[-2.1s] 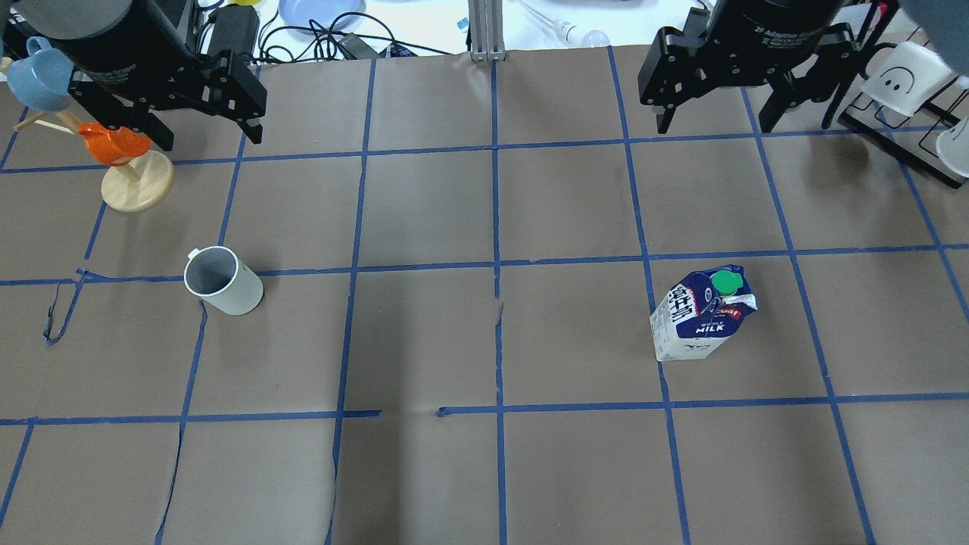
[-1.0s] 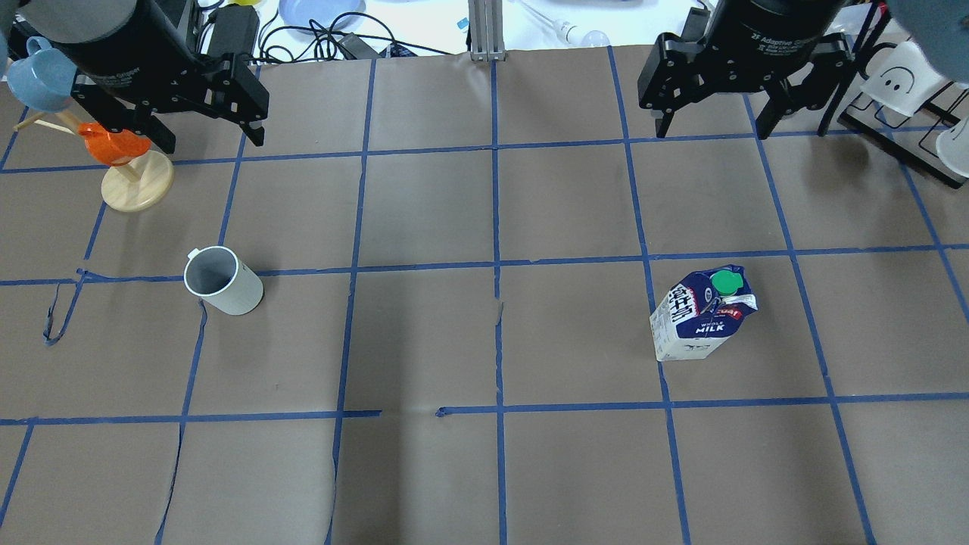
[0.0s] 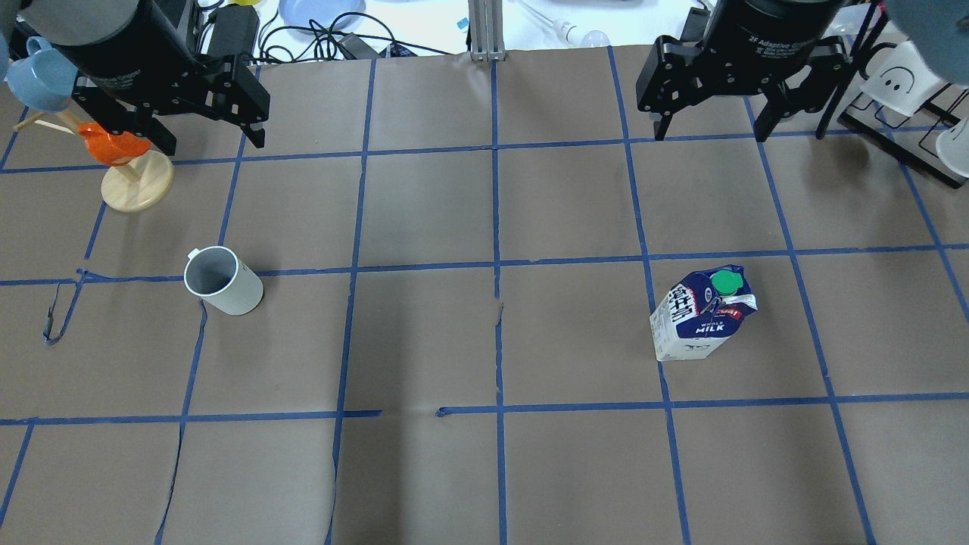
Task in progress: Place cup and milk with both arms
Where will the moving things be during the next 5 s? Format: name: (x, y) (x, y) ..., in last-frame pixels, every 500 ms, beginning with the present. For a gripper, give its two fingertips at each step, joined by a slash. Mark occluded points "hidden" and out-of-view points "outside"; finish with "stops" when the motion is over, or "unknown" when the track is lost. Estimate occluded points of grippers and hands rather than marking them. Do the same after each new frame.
robot's left gripper: (177, 149)/(258, 140) (178, 149)/(259, 140) (178, 148)/(259, 139) (178, 147)/(259, 138) (180, 149)/(261, 139) (180, 150)/(261, 140) (180, 150)/(262, 140) (180, 151)/(261, 141) (147, 154)/(226, 147) (119, 209)/(182, 208) (143, 261)/(199, 259)

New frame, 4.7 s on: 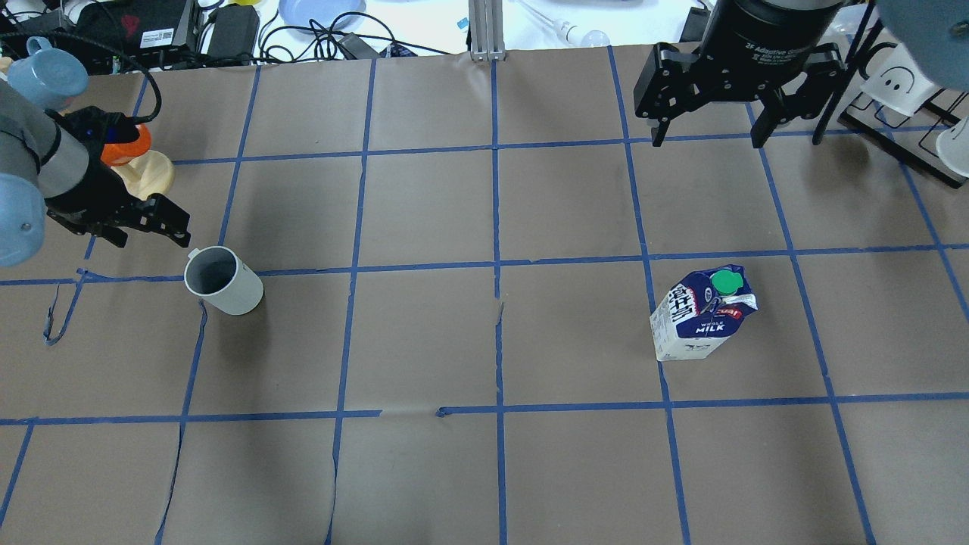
white mug: (224, 282) (224, 282) (225, 281) (234, 276) (320, 229) (408, 193) (483, 166) (486, 170) (488, 174) stops
robot's left gripper: (128, 242)/(187, 240) (156, 270)/(207, 268) (179, 273)/(211, 272) (207, 272)/(209, 272) (285, 234)/(287, 233) (396, 167)/(398, 167) (462, 165)/(464, 164) (464, 170)/(472, 168) (415, 154)/(461, 142) (285, 127)/(347, 119) (198, 109)/(277, 103)
robot's right gripper: (660, 139)/(751, 141) (659, 139)/(750, 141) (660, 140)/(750, 142) (658, 141)/(749, 142) (659, 142)/(749, 143) (659, 142)/(749, 144) (659, 141)/(749, 143) (660, 141)/(750, 143) (660, 142)/(749, 143) (667, 186)/(746, 189) (684, 256)/(756, 255)

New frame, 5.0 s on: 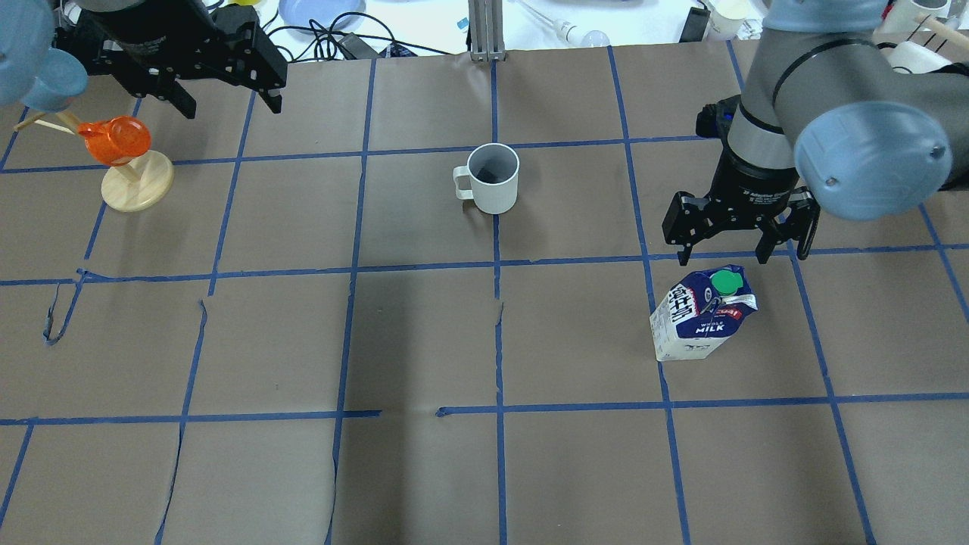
blue and white milk carton: (700, 315) (700, 315) (701, 313) (691, 251) (657, 166) (593, 162) (560, 170) (552, 169) stops
robot's left gripper: (198, 110)/(276, 104) (195, 127)/(274, 119) (187, 127)/(267, 119) (188, 128)/(267, 120) (190, 129)/(270, 121) stops
robot's right gripper: (685, 257)/(756, 256) (684, 301)/(750, 297) (698, 302)/(729, 300) (694, 241)/(722, 240) (658, 145)/(684, 145) (590, 143)/(614, 145) (552, 152)/(575, 155) (545, 154)/(575, 157) (538, 128)/(599, 134) (567, 99)/(643, 107) (603, 161)/(686, 165)

